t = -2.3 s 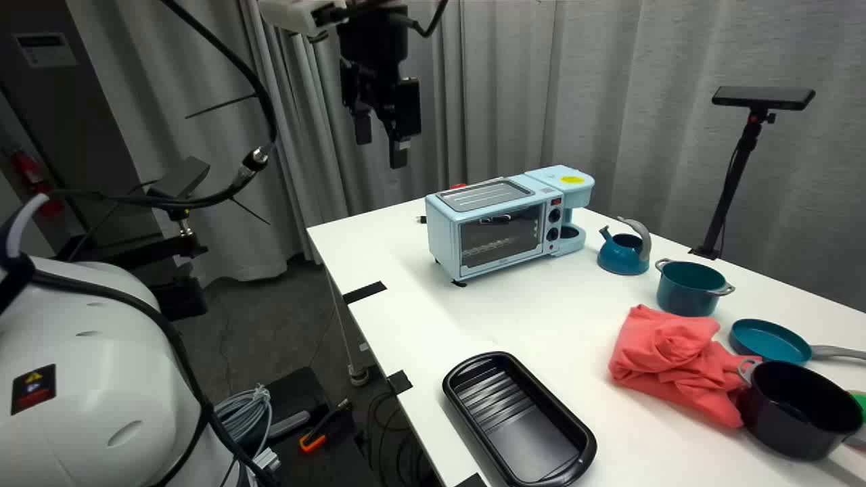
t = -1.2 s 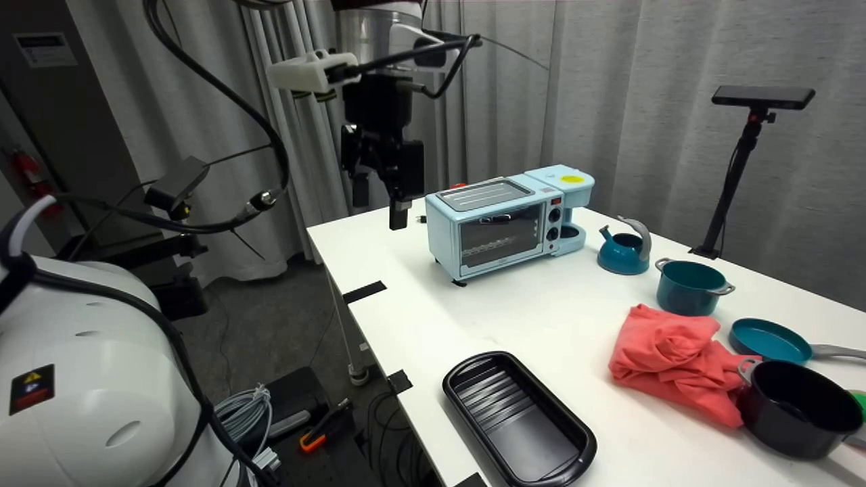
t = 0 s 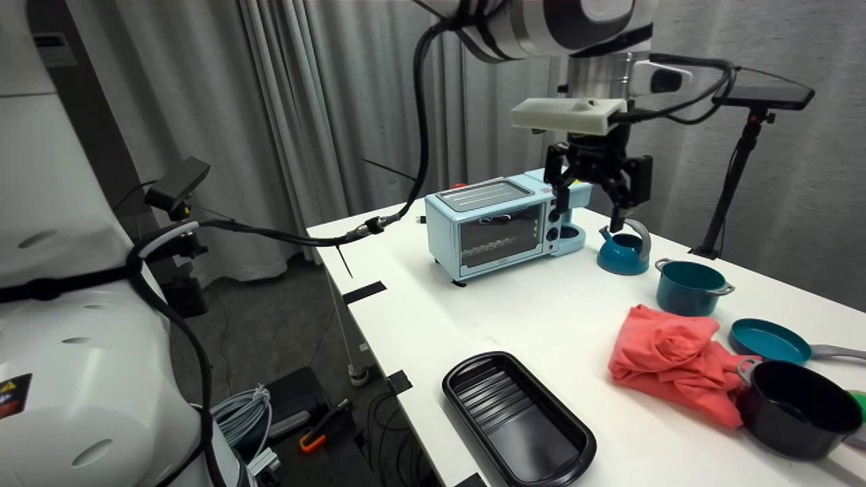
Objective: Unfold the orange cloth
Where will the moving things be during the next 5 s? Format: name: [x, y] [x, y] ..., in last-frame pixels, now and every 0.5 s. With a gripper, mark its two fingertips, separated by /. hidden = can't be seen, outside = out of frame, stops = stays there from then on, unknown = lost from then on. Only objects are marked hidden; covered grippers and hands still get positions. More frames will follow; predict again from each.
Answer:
orange cloth shirt: [677, 361] [677, 361] [677, 361] [677, 361] [677, 361] [677, 361] [675, 360] [665, 354] [649, 348] [634, 348] [632, 350]
gripper: [617, 231]/[566, 214] [681, 244]/[626, 226] [681, 251]/[626, 233] [697, 323]/[643, 295] [697, 361]/[648, 328] [697, 360]/[662, 335] [675, 333]/[668, 327] [625, 299]/[622, 297] [564, 298]/[561, 297] [574, 302]/[549, 291] [628, 291]/[585, 273]

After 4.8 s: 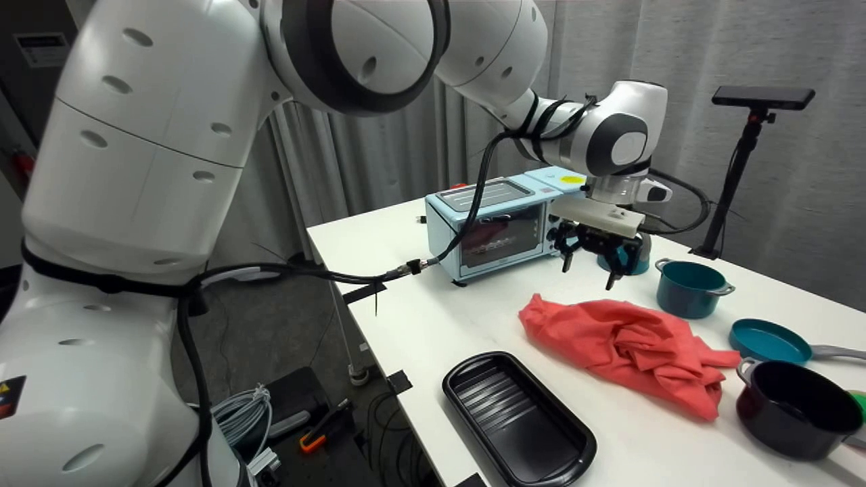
orange cloth shirt: [632, 350] [632, 350] [632, 350] [632, 351] [630, 350] [617, 345] [596, 339] stops
gripper: [608, 289]/[569, 273] [655, 309]/[610, 289] [686, 338]/[638, 316] [663, 352]/[642, 341] [633, 316]/[631, 315] [572, 276]/[571, 276] [521, 285]/[520, 284] [522, 297]/[512, 290] [552, 303]/[519, 282] [580, 315]/[544, 292] [573, 331]/[554, 318]

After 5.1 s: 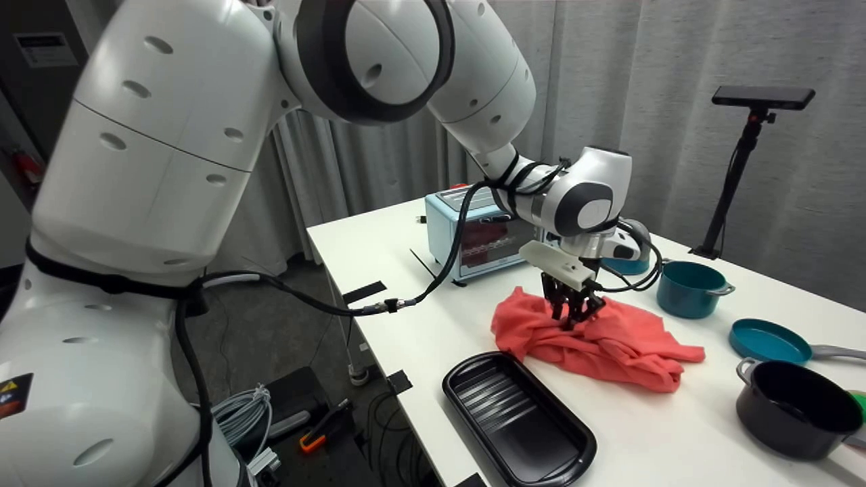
orange cloth shirt: [590, 340] [590, 339] [592, 340] [593, 351] [592, 368] [590, 385] stops
gripper: [569, 331]/[555, 321] [566, 316]/[565, 316] [593, 295]/[592, 294] [603, 341]/[602, 341] [572, 380]/[546, 367] [595, 345]/[545, 323] [642, 322]/[597, 299] [657, 349]/[617, 325] [639, 370]/[606, 343] [630, 367]/[601, 338] [630, 366]/[601, 338]

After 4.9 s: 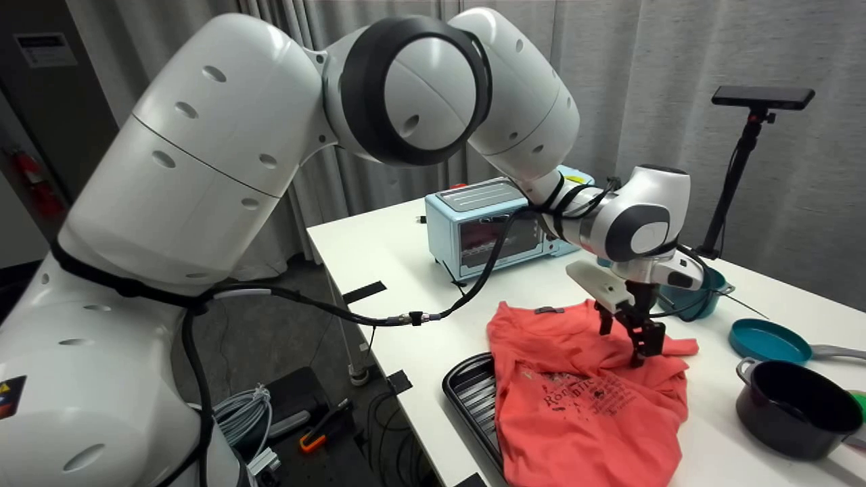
orange cloth shirt: [590, 391] [590, 391] [590, 391] [592, 390] [599, 384] [604, 376] stops
gripper: [635, 365]/[605, 336] [626, 361]/[596, 332] [624, 362]/[595, 333] [624, 374]/[595, 345] [632, 351]/[603, 326] [629, 332]/[602, 310] [631, 335]/[603, 312] [626, 331]/[598, 309] [618, 335]/[591, 313] [610, 343]/[599, 333] [605, 338]/[600, 333]

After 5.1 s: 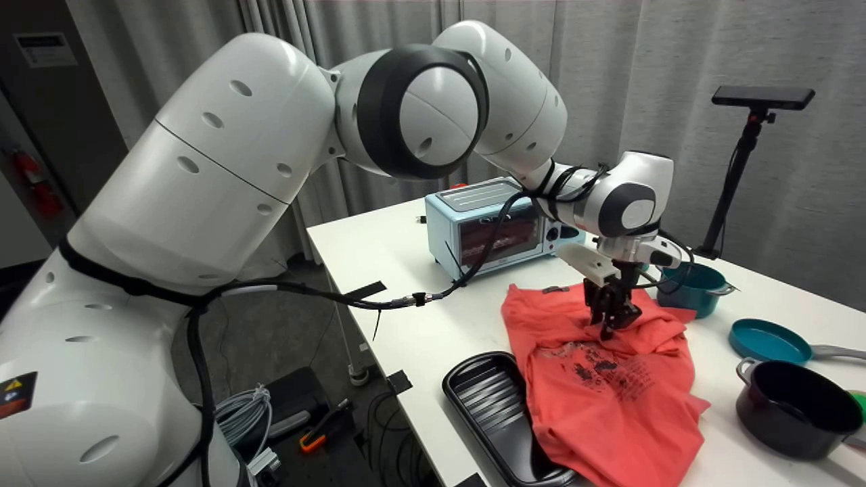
gripper: [605, 340]/[596, 331] [606, 342]/[589, 327] [599, 337]/[598, 336] [623, 319]/[623, 319] [697, 277]/[696, 277] [759, 296]/[750, 287] [709, 299]/[687, 276] [627, 293]/[602, 269] [605, 327]/[581, 305] [600, 335]/[583, 321] [599, 328]/[592, 322]

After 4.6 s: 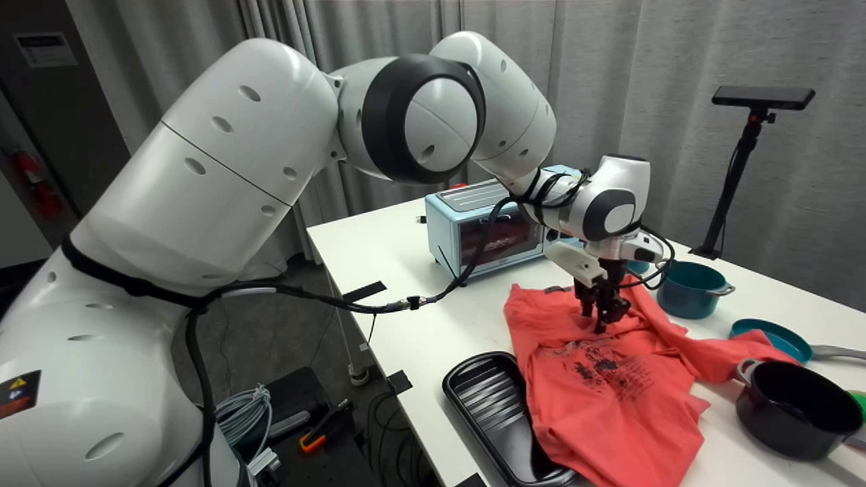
gripper: [600, 333]/[586, 321] [601, 328]/[592, 321] [598, 326]/[596, 325] [588, 323]/[586, 322] [565, 322]/[556, 317] [572, 328]/[561, 321] [572, 318]/[571, 318] [579, 320]/[565, 312] [579, 325]/[550, 309] [566, 328]/[554, 320] [561, 325]/[558, 324]

